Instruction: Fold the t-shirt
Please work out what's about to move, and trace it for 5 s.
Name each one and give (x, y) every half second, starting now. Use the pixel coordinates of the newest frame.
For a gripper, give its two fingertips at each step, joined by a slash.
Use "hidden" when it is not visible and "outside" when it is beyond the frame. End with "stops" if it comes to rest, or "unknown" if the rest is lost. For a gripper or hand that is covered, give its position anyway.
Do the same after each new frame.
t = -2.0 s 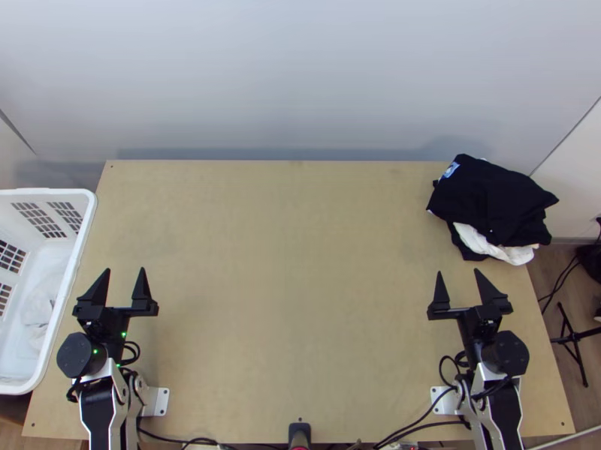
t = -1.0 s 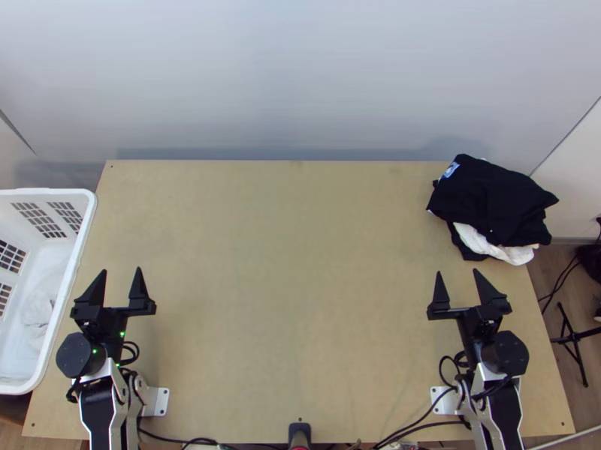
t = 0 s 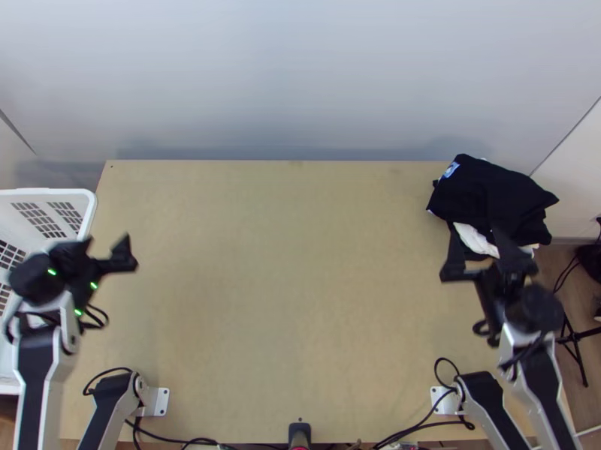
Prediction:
white t-shirt: (38, 309) (38, 309) (38, 309) (38, 309) (38, 309) (38, 309) (38, 309) (35, 301) (30, 278) (25, 256) (32, 213)
robot's left gripper: (96, 241)/(133, 238) (76, 169)/(119, 169) (78, 155)/(119, 153) outside/(33, 194) outside/(18, 254) (0, 298)/(31, 287) (26, 311)/(52, 300) (56, 304)/(57, 304) outside outside outside
robot's right gripper: (451, 232)/(495, 229) (424, 172)/(467, 164) (412, 157)/(454, 150) (398, 158)/(438, 151) (371, 139)/(413, 127) (351, 137)/(394, 121) (346, 137)/(388, 122) (344, 143)/(384, 128) (342, 150)/(381, 134) (348, 148)/(389, 133) (372, 161)/(414, 147)

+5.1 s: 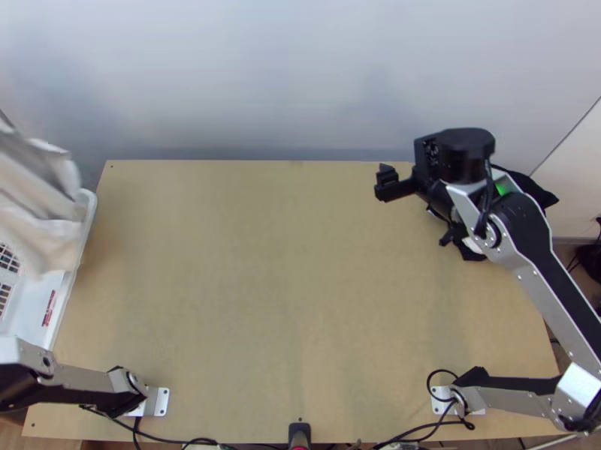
white t-shirt: (36, 202) (105, 167) (252, 171) (290, 194) (328, 218) (307, 227) (279, 232) stops
robot's left gripper: outside (12, 31)/(12, 31) (224, 53)/(224, 53) (393, 127)/(393, 127) (314, 121)/(314, 121) (197, 164)/(200, 166) (137, 208)/(172, 220) (122, 255)/(159, 264) (112, 282)/(150, 290) (103, 284)/(143, 290) (101, 282)/(141, 288)
robot's right gripper: (377, 163)/(419, 150) (398, 182)/(440, 172) (422, 207)/(463, 203) (438, 234)/(477, 233) (434, 247)/(473, 245) (421, 256)/(459, 251) (395, 278)/(427, 271) (356, 288)/(382, 279) (337, 295)/(359, 277) (333, 291)/(351, 269) (332, 288)/(334, 284)

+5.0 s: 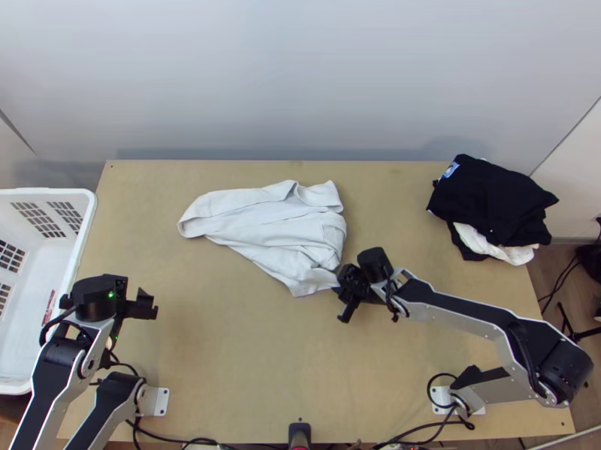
white t-shirt: (277, 232) (282, 227) (295, 226) (314, 214) (331, 195) (343, 183) (347, 184) (352, 182) (356, 177) (352, 173) (286, 143)
robot's left gripper: (101, 282)/(141, 288) (101, 279)/(141, 286) (132, 264)/(167, 280) (171, 241)/(202, 265) (208, 248)/(236, 273) (276, 275)/(294, 307) (302, 289)/(315, 319) (306, 291)/(319, 317) (306, 272)/(306, 272) (184, 181)/(184, 181) (48, 98)/(48, 98)
robot's right gripper: (332, 288)/(334, 284) (336, 260)/(336, 260) (332, 195)/(332, 194) (339, 67)/(339, 67) outside (373, 21)/(374, 21) (382, 28)/(383, 27) (385, 29)/(386, 29) (410, 27)/(410, 27) (467, 18)/(468, 18) outside

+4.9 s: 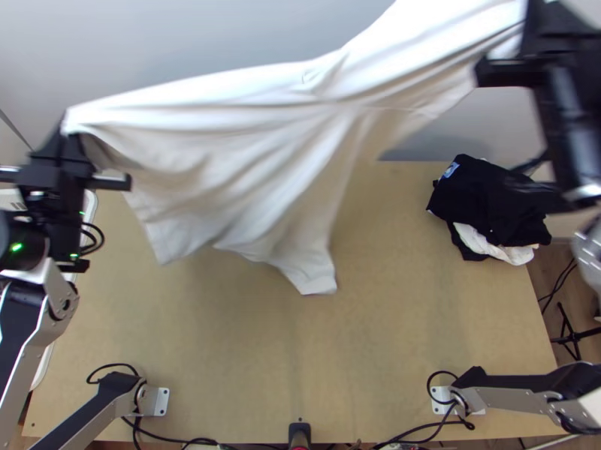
white t-shirt: (282, 141) (301, 152) (297, 201) (286, 258) (271, 264) (263, 255) (261, 248) (257, 262) (256, 275) stops
robot's left gripper: (69, 109)/(69, 109) outside outside outside (113, 182)/(113, 182) (129, 151)/(129, 151) (153, 147)/(153, 147) (156, 166)/(156, 166) (161, 174)/(161, 174) (152, 179)/(174, 192) (122, 191)/(149, 208)
robot's right gripper: outside outside outside outside (469, 174)/(469, 174) (392, 172)/(393, 172) (386, 124)/(386, 124) (366, 173)/(366, 173) (357, 237)/(358, 236) (332, 267)/(352, 259) (331, 280)/(361, 265)

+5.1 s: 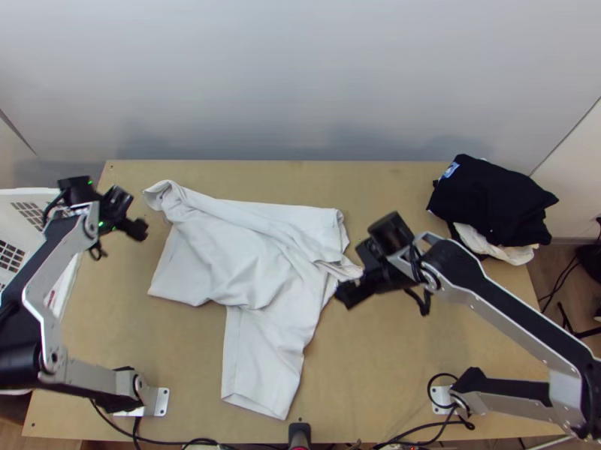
robot's left gripper: (118, 200)/(145, 218) (112, 210)/(141, 223) (123, 211)/(154, 223) (133, 260)/(156, 280) (141, 281)/(159, 301) (159, 284)/(173, 299) (150, 276)/(167, 292) (149, 287)/(164, 305) (166, 304)/(166, 304) (161, 286)/(161, 286) (161, 284)/(161, 284)
robot's right gripper: (331, 294)/(360, 277) (334, 308)/(360, 291) (351, 276)/(380, 264) (335, 350)/(355, 330) (328, 399)/(342, 372) (317, 401)/(331, 373) (312, 398)/(327, 371) (309, 396)/(324, 369) (307, 395)/(323, 369) (302, 408)/(318, 382) (279, 411)/(302, 389)

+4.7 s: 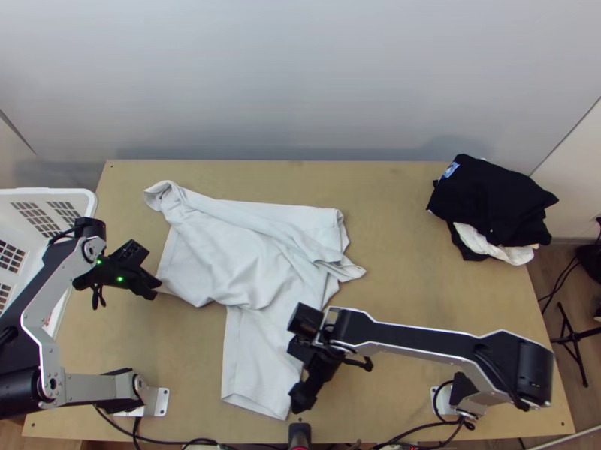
white t-shirt: (257, 276) (257, 276) (257, 269) (256, 252) (252, 204) (254, 185) (267, 236) (281, 274) (291, 267) (297, 277) (305, 277)
robot's left gripper: (160, 284)/(160, 284) (162, 282)/(162, 282) (165, 280)/(165, 280) (145, 243)/(145, 243) (105, 172)/(105, 172) (11, 93)/(11, 93) outside outside outside outside outside
robot's right gripper: (291, 411)/(309, 386) (276, 412)/(300, 391) (273, 404)/(278, 399) (280, 313)/(280, 312) (337, 171)/(337, 171) (475, 38)/(476, 39) outside outside outside outside outside

